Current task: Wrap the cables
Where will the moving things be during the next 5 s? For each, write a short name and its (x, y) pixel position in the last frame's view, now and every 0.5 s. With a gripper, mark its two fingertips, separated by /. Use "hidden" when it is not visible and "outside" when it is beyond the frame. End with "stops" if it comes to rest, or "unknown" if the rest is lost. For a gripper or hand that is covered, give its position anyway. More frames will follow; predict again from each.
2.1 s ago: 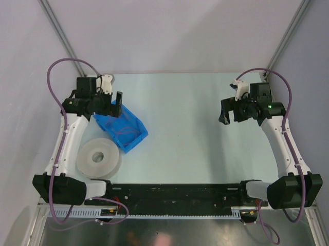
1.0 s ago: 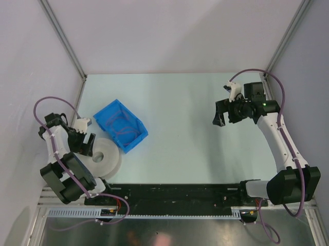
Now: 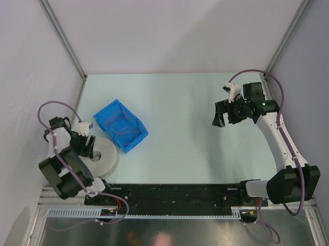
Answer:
white spool: (97, 157) (73, 116) (155, 95) (183, 130) (183, 137) stops
robot's left gripper: (79, 154)/(92, 157) (48, 111)/(66, 114) (140, 82)/(152, 91) (174, 118)/(182, 128) (172, 123)/(181, 134) (158, 98)/(169, 111) (113, 111)/(124, 120) (121, 127)/(126, 136) (127, 133)/(130, 142) (127, 140)/(129, 147) (129, 144)/(129, 144)
robot's right gripper: (213, 124)/(228, 119) (213, 124)/(228, 119) (221, 120)/(236, 117) (227, 123)/(243, 121) (226, 124)/(240, 122) stops

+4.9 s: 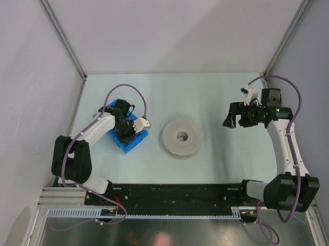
thin orange cable: (122, 127) (123, 128) (123, 128) (125, 130) (126, 132) (127, 131) (138, 129) (155, 119) (178, 109) (181, 110) (189, 116)
robot's left gripper: (129, 143)/(129, 143) (129, 134)/(129, 134) (120, 126)/(126, 138) (120, 131)/(126, 140) (124, 135)/(124, 135) (125, 123)/(125, 123) (148, 119)/(148, 119) (167, 102)/(167, 102) (183, 81)/(183, 81) (196, 85)/(196, 85) (196, 85)/(197, 85)
robot's right gripper: (224, 124)/(238, 122) (223, 124)/(238, 123) (223, 125)/(238, 123) (224, 125)/(238, 123) (224, 125)/(239, 123) (224, 125)/(239, 123) (208, 125)/(220, 120) (194, 118)/(203, 111) (190, 108)/(198, 93) (186, 99)/(198, 86) (186, 93)/(186, 93)

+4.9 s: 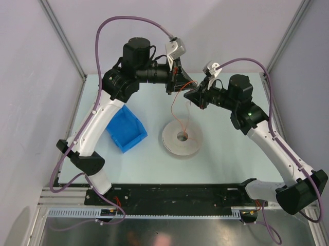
thin orange cable: (186, 116) (197, 116) (211, 129) (204, 129) (205, 132) (197, 119) (173, 120) (171, 121) (170, 121) (170, 121) (167, 119)
robot's left gripper: (197, 86)/(197, 86) (180, 78)/(186, 89) (173, 110)/(177, 117) (183, 124)/(184, 130) (188, 130)/(188, 133) (172, 119)/(172, 119) (140, 105)/(140, 105) (136, 103)/(136, 103) (133, 103)/(133, 103) stops
robot's right gripper: (184, 94)/(185, 94) (203, 82)/(203, 82) (205, 86)/(205, 86) (198, 93)/(198, 93) (195, 94)/(195, 94) (189, 85)/(192, 78) (206, 112)/(216, 103) (197, 149)/(205, 143) (184, 165)/(195, 157) (179, 172)/(191, 164) (183, 160)/(190, 158)

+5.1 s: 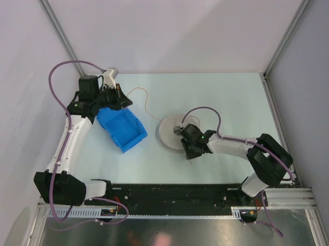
thin orange cable: (167, 118) (170, 114) (174, 106) (183, 96) (190, 91) (192, 94) (192, 97) (203, 108) (219, 118) (220, 126) (220, 130)
robot's left gripper: (132, 102)/(132, 102) (130, 102)/(130, 102) (111, 91)/(111, 91) (88, 92)/(88, 92) (89, 93)/(89, 93) (92, 96)/(92, 96) (91, 96)/(91, 96) (139, 72)/(139, 72) (195, 83)/(195, 83) (190, 109)/(190, 109) (193, 115)/(193, 115)
robot's right gripper: (188, 158)/(191, 157) (209, 146)/(209, 146) (249, 109)/(249, 109) (295, 95)/(295, 95) (296, 93)/(296, 93) (298, 97)/(298, 97) (296, 102)/(296, 102) (270, 117)/(279, 114) (251, 118)/(267, 111) (203, 121)/(207, 110) (188, 126)/(190, 118)

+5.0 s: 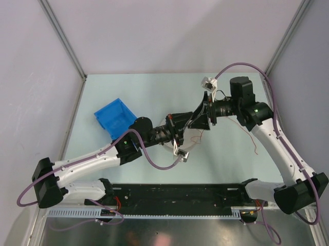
robot's left gripper: (193, 115)/(193, 115) (189, 105)/(187, 118) (155, 88)/(167, 110) (178, 107)/(183, 116) (186, 121)/(188, 126) (187, 124)/(188, 125) (188, 123)/(188, 123) (187, 110)/(187, 110) (187, 101)/(187, 101) stops
robot's right gripper: (188, 126)/(189, 118) (190, 120)/(190, 120) (206, 113)/(206, 113) (196, 122)/(196, 122) (192, 125)/(192, 125) (192, 125)/(192, 125) (192, 131)/(193, 122) (199, 118)/(207, 100) (192, 115)/(197, 97) (189, 110)/(190, 102) (189, 106)/(189, 104)

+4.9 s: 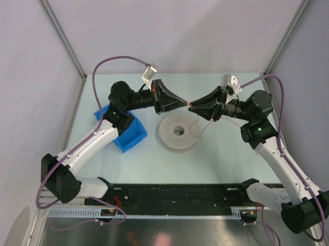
white spool: (179, 132) (179, 132) (179, 132) (179, 132) (179, 133) (178, 136) (177, 141) (178, 145) stops
thin orange cable: (218, 125) (219, 124) (234, 120) (237, 124) (234, 125) (231, 127) (227, 131) (224, 134) (222, 136) (219, 139) (221, 137)
robot's left gripper: (187, 102)/(187, 102) (180, 97)/(183, 104) (162, 104)/(169, 109) (163, 120)/(170, 122) (170, 125)/(172, 125) (173, 124)/(173, 124) (171, 138)/(171, 138) (172, 145)/(172, 146) (168, 133)/(169, 147) (166, 115)/(166, 131) (174, 126)/(173, 139)
robot's right gripper: (189, 107)/(190, 103) (199, 99)/(199, 99) (246, 87)/(246, 87) (249, 96)/(249, 96) (240, 98)/(240, 98) (231, 100)/(231, 100) (218, 114)/(218, 114) (206, 125)/(206, 125) (202, 130)/(202, 130) (190, 138)/(190, 138) (186, 142)/(186, 142)

